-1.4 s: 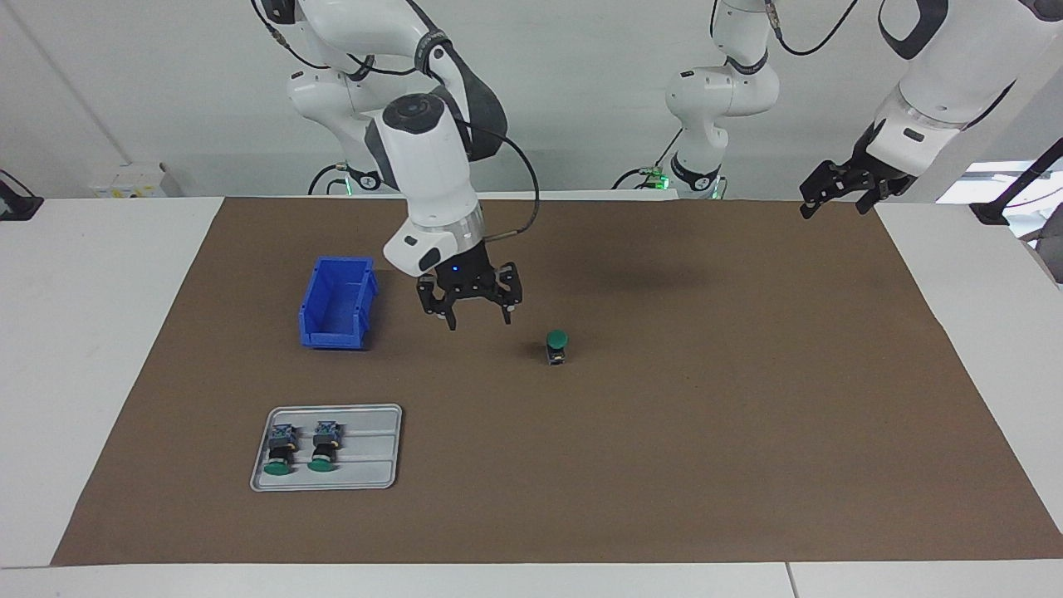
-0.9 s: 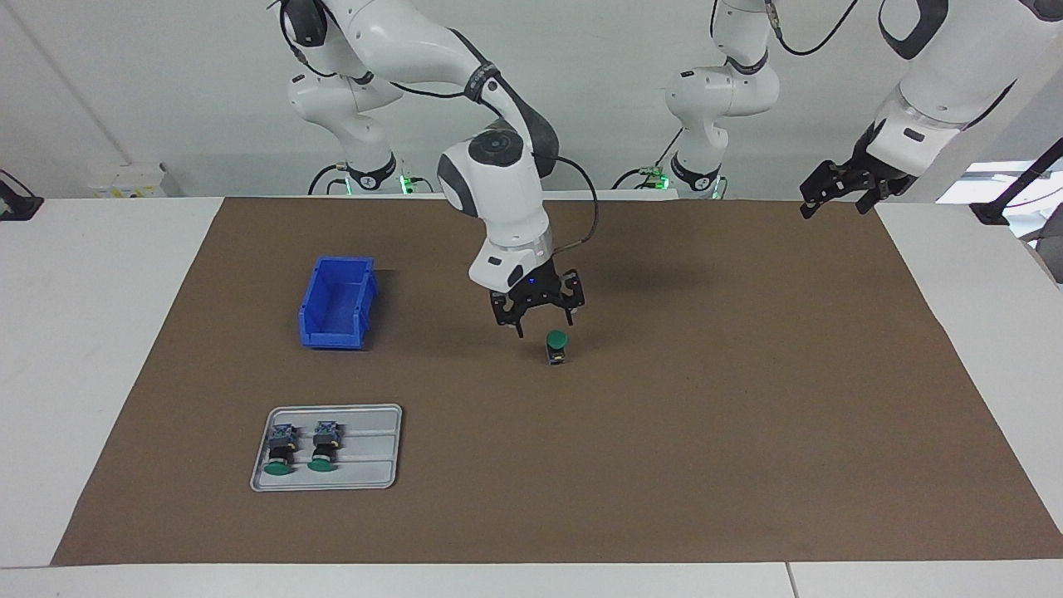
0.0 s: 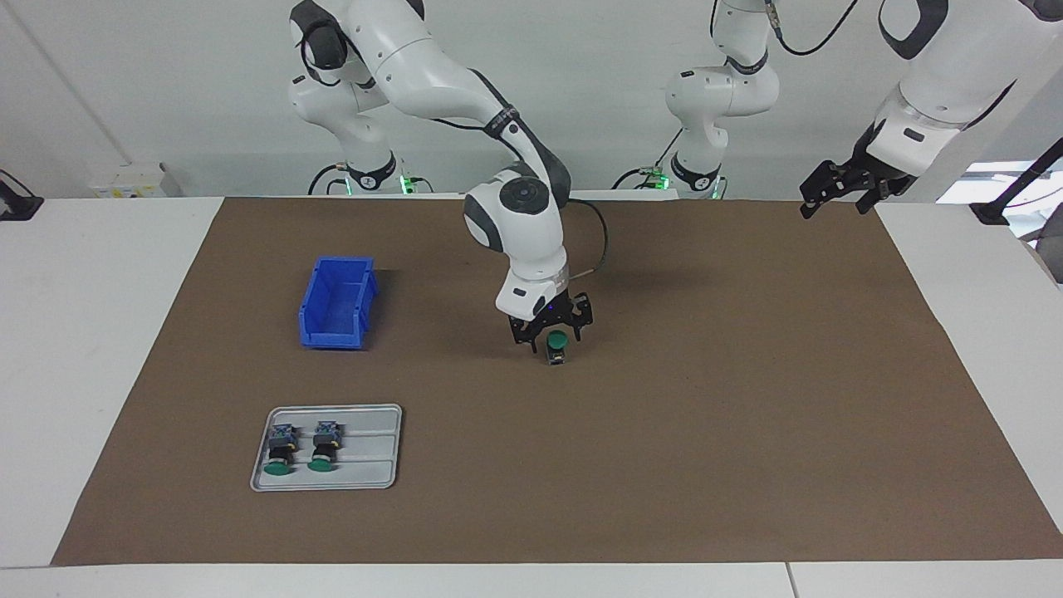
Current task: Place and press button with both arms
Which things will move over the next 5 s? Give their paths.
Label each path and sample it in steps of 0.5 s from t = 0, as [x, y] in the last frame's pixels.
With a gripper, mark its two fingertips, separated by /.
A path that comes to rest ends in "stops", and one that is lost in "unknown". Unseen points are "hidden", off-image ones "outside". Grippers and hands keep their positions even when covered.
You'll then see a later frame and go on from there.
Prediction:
green push button: [556, 346] [555, 346] [547, 346] [496, 336] [394, 308] [320, 276] [307, 267] [313, 290] [329, 301] [343, 302] [345, 302]
robot's right gripper: [536, 350]/[575, 340] [536, 355]/[567, 346] [543, 354]/[561, 350] [492, 354]/[511, 352] [375, 303]/[395, 307] [287, 274]/[304, 284] [301, 260]/[316, 269] [300, 290]/[315, 300] [324, 305]/[337, 315] [330, 302]/[344, 312] [326, 298]/[349, 314]

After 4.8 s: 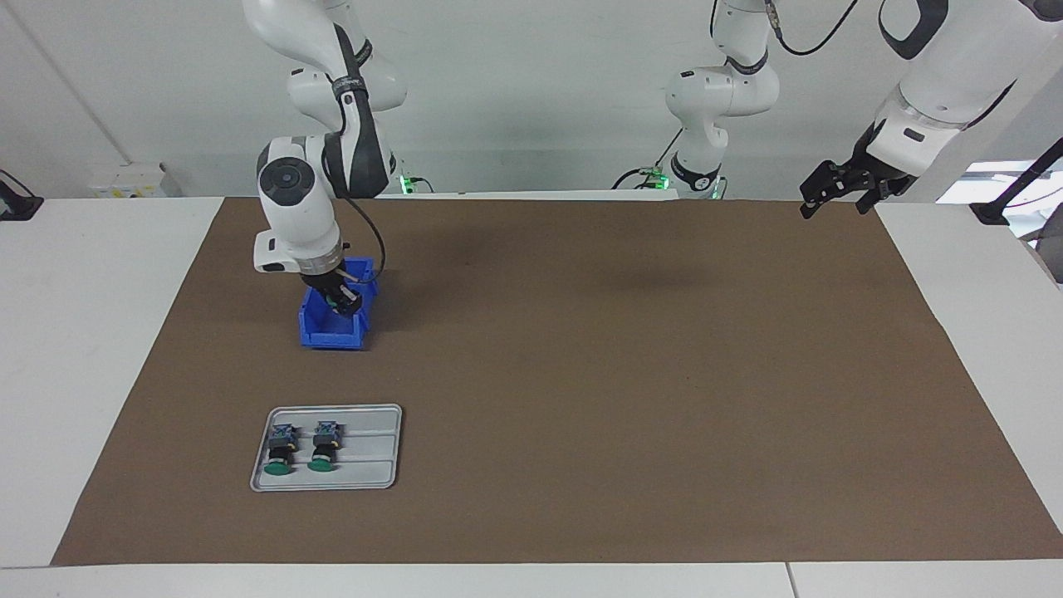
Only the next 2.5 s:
robot's right gripper: [331, 301]/[345, 311] [320, 293]/[351, 315] [313, 287]/[348, 311] [290, 273]/[335, 291] [290, 228]/[343, 233] [258, 213]/[310, 220]

